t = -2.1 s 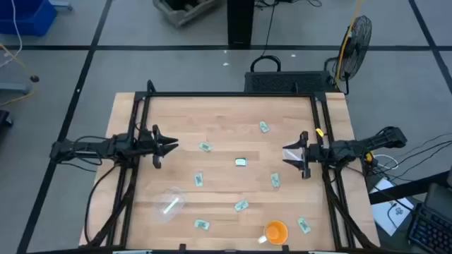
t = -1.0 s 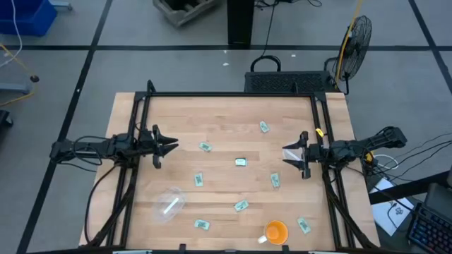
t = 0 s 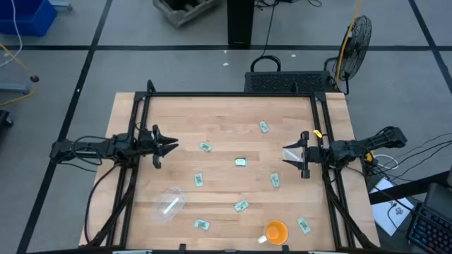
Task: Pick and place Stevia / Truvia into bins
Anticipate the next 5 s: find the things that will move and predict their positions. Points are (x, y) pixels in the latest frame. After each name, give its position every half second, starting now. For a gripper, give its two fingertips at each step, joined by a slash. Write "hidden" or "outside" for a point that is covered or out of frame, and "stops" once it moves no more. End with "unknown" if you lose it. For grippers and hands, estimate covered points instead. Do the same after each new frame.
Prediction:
robot's left gripper: (178, 141)/(179, 145) (177, 137)/(178, 141) (175, 132)/(176, 136) (175, 132)/(176, 136) (175, 132)/(176, 136) (175, 132)/(176, 136) (176, 133)/(176, 137) (178, 136)/(179, 140) stops
robot's right gripper: (283, 161)/(282, 150) (283, 160)/(283, 149) (283, 160)/(283, 149) (285, 158)/(283, 148) (285, 157)/(284, 147) (288, 151)/(287, 140) (278, 180)/(276, 167) (301, 214)/(304, 207) (303, 223)/(308, 217) (305, 232)/(311, 227) (307, 237)/(314, 233)

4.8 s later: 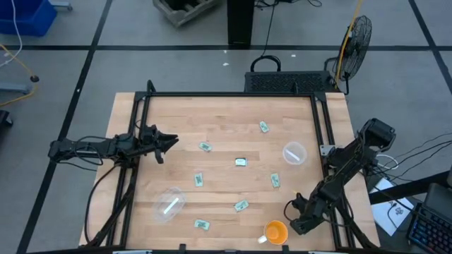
green sweetener packet: hidden hidden hidden hidden hidden hidden hidden (294, 174) (295, 161) (297, 149) hidden
robot's left gripper: (178, 136)/(179, 140) (178, 136)/(179, 140) (178, 136)/(179, 140) (178, 136)/(179, 140) (178, 136)/(179, 140) (178, 136)/(179, 140) (178, 136)/(179, 140) (176, 132)/(178, 135) (176, 132)/(177, 135) (172, 123)/(173, 126) (168, 120)/(169, 122)
robot's right gripper: (305, 236)/(311, 231) (305, 235)/(313, 231) (305, 235)/(312, 232) (305, 235)/(311, 232) (304, 231)/(307, 228) (307, 227)/(307, 227) (294, 213)/(294, 213) (296, 174)/(296, 174) (299, 160)/(299, 160) (300, 157)/(301, 157) (301, 155)/(301, 155)

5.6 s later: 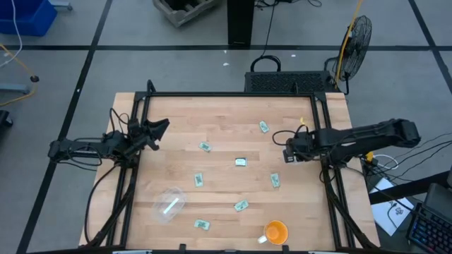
robot's left gripper: (169, 120)/(169, 122) (169, 120)/(169, 122) (169, 120)/(170, 123) (176, 130)/(177, 132) (182, 142)/(184, 143) (193, 140)/(195, 143) (193, 141)/(197, 145) (199, 144)/(203, 148) stops
robot's right gripper: (298, 158)/(298, 158) (297, 155)/(299, 155) (287, 150)/(289, 149) (269, 128)/(270, 127) (260, 132)/(261, 131) (249, 132)/(250, 131) (249, 137)/(250, 135) stops

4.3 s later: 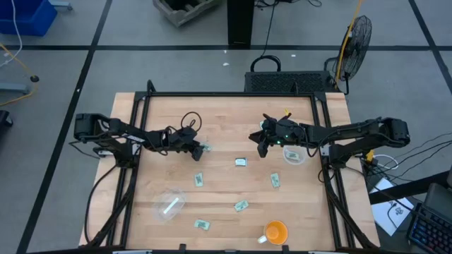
green sweetener packet: (206, 147) (206, 146) (207, 146) (208, 150) (196, 168) (177, 193) (174, 201) (172, 203) (172, 202) hidden (169, 202)
robot's left gripper: (199, 144)/(204, 148) (200, 145)/(204, 148) (201, 146)/(202, 147) (203, 147)/(203, 147) (193, 171)/(193, 171) (172, 190)/(172, 190) (169, 198)/(169, 198) (169, 197)/(169, 197) (171, 193)/(171, 197) (180, 195)/(180, 199) (198, 168)/(199, 173)

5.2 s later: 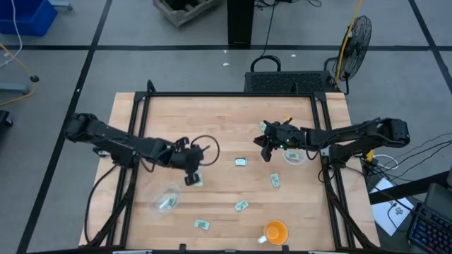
robot's left gripper: (200, 159)/(201, 163) (205, 150)/(206, 154) stops
robot's right gripper: (253, 141)/(254, 139) (254, 122)/(255, 121) (262, 122)/(263, 121) (267, 125)/(268, 123) (265, 130)/(265, 128) (263, 137)/(264, 133) (262, 133)/(263, 127) (262, 133)/(263, 127) (265, 127)/(265, 126) (264, 126)/(264, 126) (266, 135)/(266, 135)

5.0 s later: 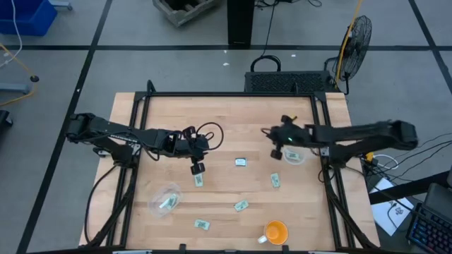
green sweetener packet: (292, 155) (292, 155) (292, 155) hidden hidden hidden (294, 164) (294, 164) hidden hidden hidden
robot's left gripper: (207, 148)/(208, 152) (207, 148)/(208, 152) (207, 148)/(208, 152) (207, 148)/(208, 152) (209, 148)/(210, 152) (209, 148)/(210, 152) (204, 157)/(205, 161) (199, 169)/(199, 173) stops
robot's right gripper: (266, 135)/(266, 135) (291, 150)/(291, 150) (298, 151)/(298, 151) (295, 160)/(295, 160) (292, 162)/(293, 159) (279, 159)/(280, 155) (263, 154)/(263, 149) (268, 154)/(268, 150) stops

